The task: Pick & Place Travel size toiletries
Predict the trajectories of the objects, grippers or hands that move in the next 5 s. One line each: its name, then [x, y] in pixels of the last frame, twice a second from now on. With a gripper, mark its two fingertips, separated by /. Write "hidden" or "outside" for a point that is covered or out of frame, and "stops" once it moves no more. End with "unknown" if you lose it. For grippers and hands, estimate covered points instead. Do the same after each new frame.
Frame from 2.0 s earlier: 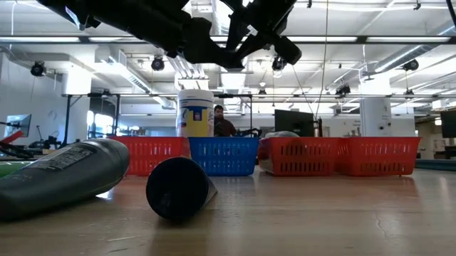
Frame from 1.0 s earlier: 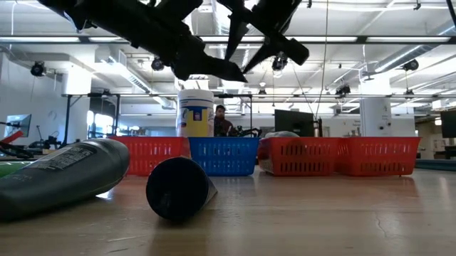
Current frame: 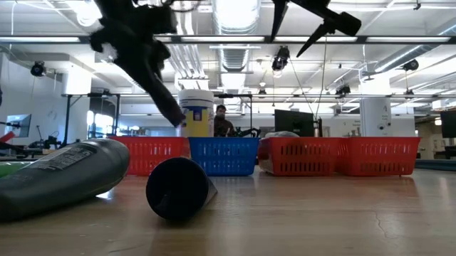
small dark toiletry tube: [167, 107] [146, 115] [144, 128] [153, 132] [160, 134] hidden hidden hidden hidden hidden hidden
robot's left gripper: [163, 92]/[158, 92] [155, 115]/[143, 116] [157, 128]/[144, 128] [169, 138]/[155, 140] [170, 127]/[158, 131] [176, 114]/[161, 122] [175, 73]/[146, 77] [182, 86]/[136, 88] [212, 120]/[153, 125] [233, 135]/[176, 138] [236, 140]/[185, 144]
robot's right gripper: [273, 43]/[296, 56] [273, 45]/[295, 57] [272, 43]/[296, 56] [272, 42]/[297, 56] [272, 43]/[297, 57] [273, 43]/[297, 57] [274, 31]/[300, 47] outside outside outside outside

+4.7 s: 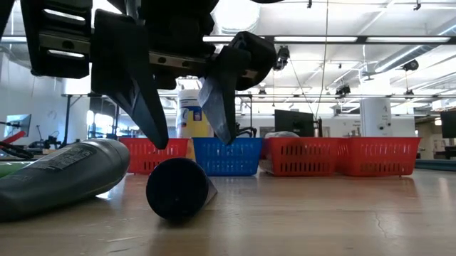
robot's left gripper: [232, 136]/[176, 139] [238, 142]/[190, 146] [238, 144]/[193, 148] [238, 146]/[196, 150] [236, 148]/[195, 151] [234, 149]/[192, 152] stops
robot's right gripper: outside outside [373, 63]/[375, 65] [393, 67]/[400, 69] [350, 49]/[351, 59] [348, 65]/[346, 77] [353, 62]/[348, 77] [375, 38]/[362, 55] [372, 43]/[363, 56] [370, 46]/[364, 55] [375, 49]/[371, 51]

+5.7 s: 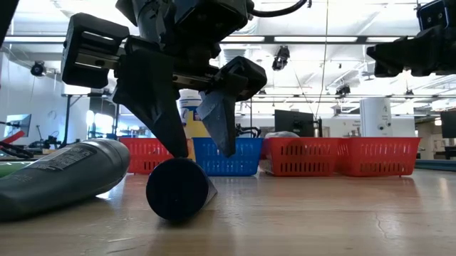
dark tube with round black cap: [182, 188] [182, 188] [182, 188] [182, 188] [182, 188] [182, 188] [182, 188] [184, 185] [186, 183] [218, 108] [225, 82]
robot's left gripper: [232, 152]/[193, 155] [232, 152]/[192, 155] [231, 153]/[192, 156] [232, 152]/[192, 156] [231, 153]/[192, 156] [215, 145]/[147, 151] [237, 159]/[152, 175] [227, 174]/[137, 189] [204, 200]/[153, 210] [261, 94]/[244, 98] [241, 93]/[241, 90]

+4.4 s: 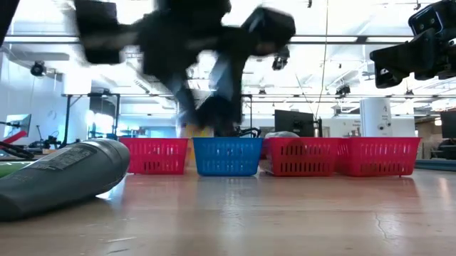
dark tube with round black cap: [215, 116] [230, 78] [207, 99] [170, 125] hidden hidden hidden hidden hidden hidden hidden
robot's left gripper: [240, 122]/[216, 126] [254, 83]/[252, 82] [221, 103]/[228, 100] [175, 131]/[184, 128] [165, 140]/[181, 135] [141, 132]/[149, 127] [120, 125]/[125, 115] [111, 124]/[116, 113] [107, 122]/[105, 111] [51, 147]/[55, 135] [7, 150]/[24, 135]

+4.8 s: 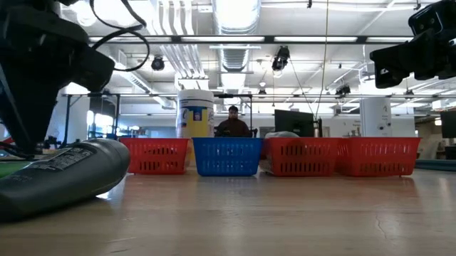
small black toiletry container: hidden hidden hidden hidden [49, 145] [130, 137] [212, 130] hidden hidden hidden hidden
robot's left gripper: [27, 149]/[36, 136] outside outside/[4, 192] outside [55, 155]/[55, 155] [183, 79]/[183, 79] [239, 124]/[240, 123] [230, 139]/[234, 137] [220, 125]/[231, 118] [157, 98]/[164, 92] [119, 101]/[133, 89]

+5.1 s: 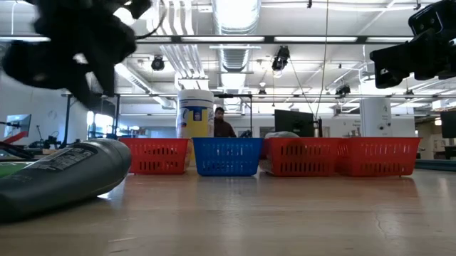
large grey bottle: [61, 178] [61, 178] [61, 178] [78, 178] [87, 178] [91, 178] [108, 178] [124, 178] [131, 178] stops
long green case: [28, 171] [28, 171] [28, 171] [34, 173] [37, 174] [39, 173] [44, 173] [49, 172] [53, 173] stops
robot's left gripper: [100, 106]/[115, 93] [36, 121]/[65, 105] [16, 146]/[55, 127] [46, 159]/[73, 149] [77, 156]/[106, 142] [50, 178]/[79, 165] [106, 154]/[130, 129] [42, 177]/[59, 170] [24, 193]/[42, 185] [6, 208]/[24, 204] [14, 203]/[17, 203]

